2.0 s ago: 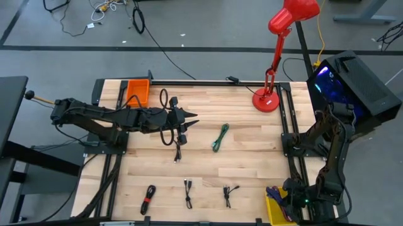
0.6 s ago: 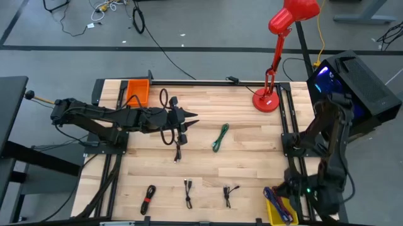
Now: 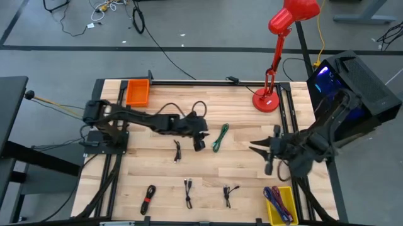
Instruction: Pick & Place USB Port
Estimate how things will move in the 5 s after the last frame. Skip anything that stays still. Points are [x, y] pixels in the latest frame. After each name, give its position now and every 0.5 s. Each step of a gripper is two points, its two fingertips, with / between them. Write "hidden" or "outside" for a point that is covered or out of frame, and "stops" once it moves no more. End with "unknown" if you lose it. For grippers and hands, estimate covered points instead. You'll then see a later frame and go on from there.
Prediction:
green coiled cable: [220, 137] [220, 137] [220, 137] [220, 137] [221, 136] [222, 128] [223, 120] [224, 113] [226, 121] [222, 116] [221, 117]
robot's left gripper: [208, 130]/[209, 134] [214, 136]/[215, 140] [214, 136]/[216, 139] [216, 135]/[218, 140] [219, 139]/[222, 143] [217, 141]/[218, 142] [218, 123]/[218, 124] [218, 116]/[218, 116] [219, 123]/[220, 124] [215, 119]/[215, 120] [214, 119]/[215, 120]
robot's right gripper: [249, 147]/[250, 143] [241, 148]/[242, 144] [239, 152]/[240, 148] [239, 152]/[239, 148] [239, 155]/[239, 150] [239, 155]/[239, 151] [243, 147]/[244, 143] [246, 134]/[248, 130] [232, 139]/[233, 135] [225, 130]/[226, 125] [220, 122]/[221, 118]

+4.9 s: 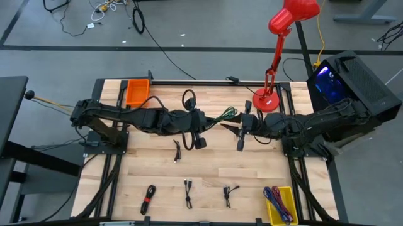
green coiled cable: [221, 117] [219, 117] [218, 116] [218, 117] [237, 142] [260, 173] [273, 192] [280, 203] [282, 205] stops
robot's left gripper: [214, 120]/[215, 120] [214, 119]/[214, 120] [215, 120]/[215, 121] [212, 113]/[213, 117] [202, 102]/[205, 108] [200, 101]/[203, 106] [200, 102]/[203, 107] stops
robot's right gripper: [221, 124]/[222, 120] [219, 121]/[220, 117] [219, 116]/[219, 113] [220, 119]/[220, 119] [239, 141]/[239, 141] [260, 171]/[260, 171] [275, 191]/[275, 191] [281, 203]/[281, 203] stops

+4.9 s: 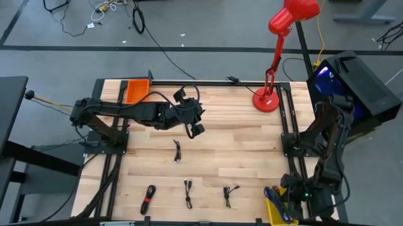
robot's left gripper: [201, 104]/[204, 109] [201, 104]/[204, 109] [201, 104]/[204, 109] [201, 104]/[204, 109] [201, 104]/[204, 109] [194, 108]/[196, 114] [188, 112]/[190, 118] stops
robot's right gripper: [280, 200]/[280, 200] [280, 202]/[280, 202] [280, 203]/[281, 200] [282, 200]/[282, 195] [261, 181]/[262, 176] [239, 188]/[239, 183] [233, 195]/[233, 190] [229, 188]/[230, 183] [229, 188]/[229, 183] [228, 188]/[228, 186] [229, 186]/[229, 186]

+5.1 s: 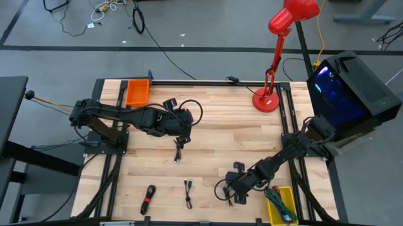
black USB cable with splayed plug: [229, 195] [229, 168] [227, 140] [225, 124] [224, 119] [223, 119] [224, 118] hidden hidden hidden hidden
robot's left gripper: [186, 114]/[189, 120] [189, 114]/[191, 120] [215, 124]/[216, 131] [217, 119]/[218, 125] [219, 118]/[221, 123] [219, 117]/[221, 122] [224, 120]/[225, 125] [228, 123]/[228, 124] [217, 120]/[218, 121] [171, 104]/[171, 104] [147, 93]/[148, 94]
robot's right gripper: [229, 186]/[229, 186] [233, 159]/[233, 159] [233, 127]/[233, 127] [232, 117]/[232, 117] [228, 114]/[228, 114] [228, 112]/[228, 112] [227, 113]/[227, 113] [227, 113]/[227, 113] [235, 106]/[235, 106] [233, 120]/[234, 119] [233, 135]/[234, 135]

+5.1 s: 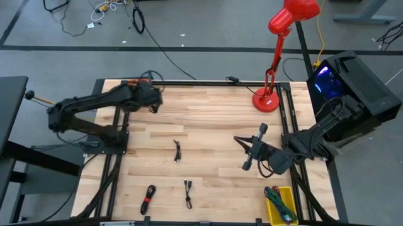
robot's left gripper: [143, 95]/[144, 96] [138, 97]/[139, 97] [137, 93]/[138, 93] [135, 92]/[140, 92] [144, 93]/[151, 93] [164, 125]/[168, 127] [165, 149]/[169, 151] [171, 159]/[175, 161] [176, 153]/[180, 155] stops

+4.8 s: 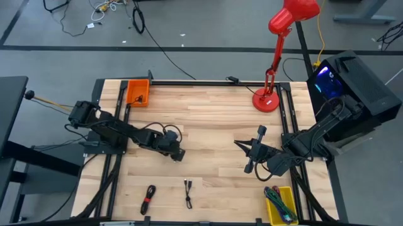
short black USB cable: [178, 151] [178, 150] hidden hidden hidden [133, 95] stops
robot's left gripper: [176, 152]/[180, 153] [182, 152]/[182, 152] [167, 124]/[167, 124] [139, 99]/[139, 99] [133, 91]/[133, 91] [134, 88]/[134, 88] [134, 86]/[134, 86] [133, 86]/[133, 86] [132, 87]/[134, 87] [134, 88]/[138, 88] [149, 115]/[152, 117]

